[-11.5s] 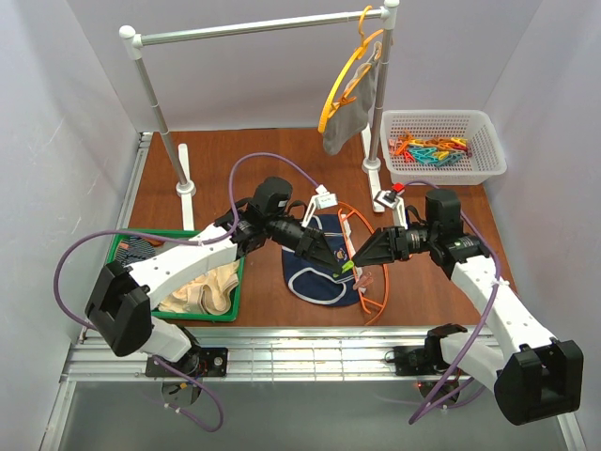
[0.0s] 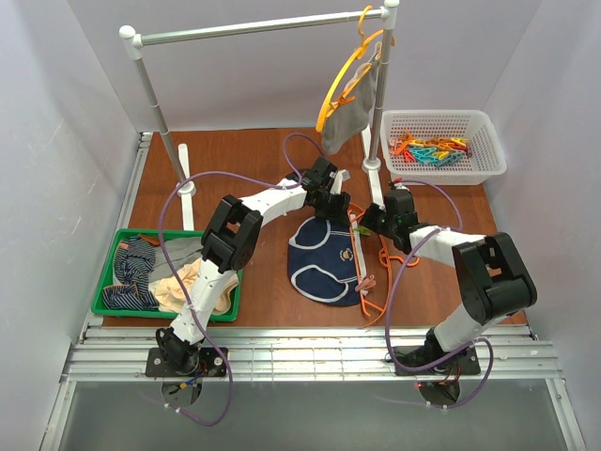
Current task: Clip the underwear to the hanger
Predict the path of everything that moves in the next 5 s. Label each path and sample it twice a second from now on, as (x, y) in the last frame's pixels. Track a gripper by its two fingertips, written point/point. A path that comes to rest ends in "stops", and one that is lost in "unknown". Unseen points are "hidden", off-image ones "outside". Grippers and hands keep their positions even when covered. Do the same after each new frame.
green clothespin: (362, 230) (362, 231) (362, 230) (362, 231) (363, 232) (363, 233) (363, 231) (363, 232) (365, 232) (369, 228) (374, 224)
left gripper: (339, 224)/(347, 223) (339, 224)/(347, 223) (339, 224)/(347, 223) (338, 224)/(346, 223) (337, 225)/(346, 224) (338, 225)/(347, 223) (345, 225)/(354, 223) (338, 231)/(346, 230) (330, 239)/(337, 239) stops
right gripper: (361, 224)/(366, 232) (362, 225)/(367, 233) (366, 220)/(371, 226) (363, 225)/(368, 231) (360, 229)/(366, 236) (362, 228)/(367, 236) (362, 228)/(367, 235) (362, 227)/(368, 235) (362, 227)/(369, 234) (368, 222)/(373, 230) (372, 219)/(377, 226)

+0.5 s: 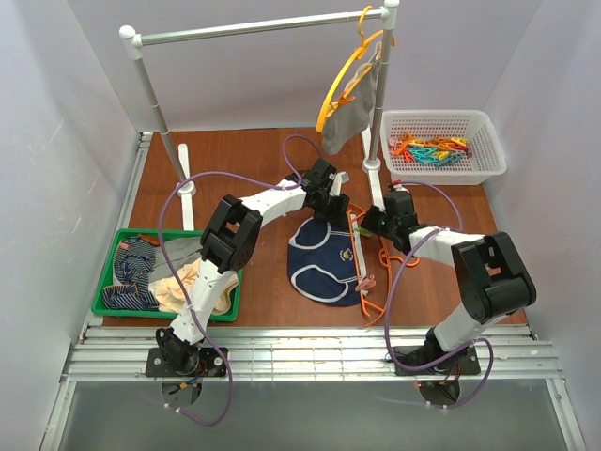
green clothespin: (362, 231) (362, 230) (362, 231) (363, 232) (363, 233) (363, 231) (363, 232) (365, 232) (369, 228) (374, 224) (387, 219)
left gripper: (339, 224)/(347, 223) (339, 224)/(347, 223) (338, 224)/(346, 223) (337, 225)/(346, 224) (338, 225)/(347, 223) (345, 225)/(354, 223) (338, 231)/(346, 230) (330, 239)/(337, 239) stops
right gripper: (362, 225)/(367, 233) (366, 220)/(371, 226) (363, 225)/(368, 231) (360, 229)/(366, 236) (362, 228)/(367, 236) (362, 228)/(367, 235) (362, 227)/(368, 235) (362, 227)/(369, 234) (368, 222)/(373, 230) (372, 219)/(377, 226) (384, 216)/(388, 222)

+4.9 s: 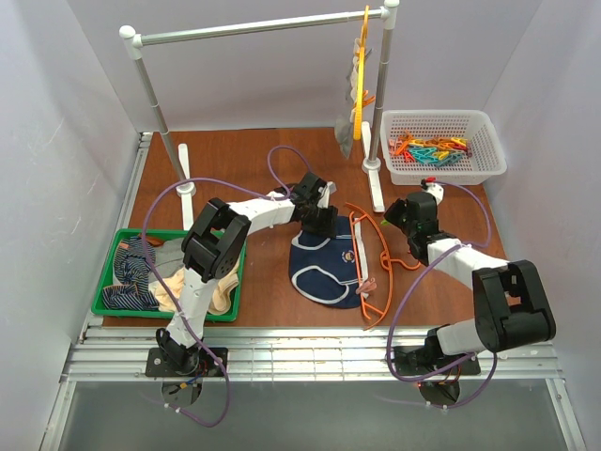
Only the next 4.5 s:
green clothespin: (388, 220) (380, 213) (369, 205) (355, 212) hidden hidden hidden (356, 247) stops
left gripper: (327, 236)/(334, 237) (329, 224)/(337, 224) (346, 201)/(349, 197) (357, 218)/(361, 213) (357, 222)/(360, 217) (356, 225)/(359, 220) (354, 240)/(358, 234) (352, 255)/(356, 249) stops
right gripper: (384, 216)/(389, 223) (380, 210)/(384, 217) (369, 197)/(375, 205) (354, 203)/(359, 210) (352, 202)/(357, 209) (351, 204)/(356, 211) (352, 222)/(357, 230) (353, 241)/(358, 249) stops

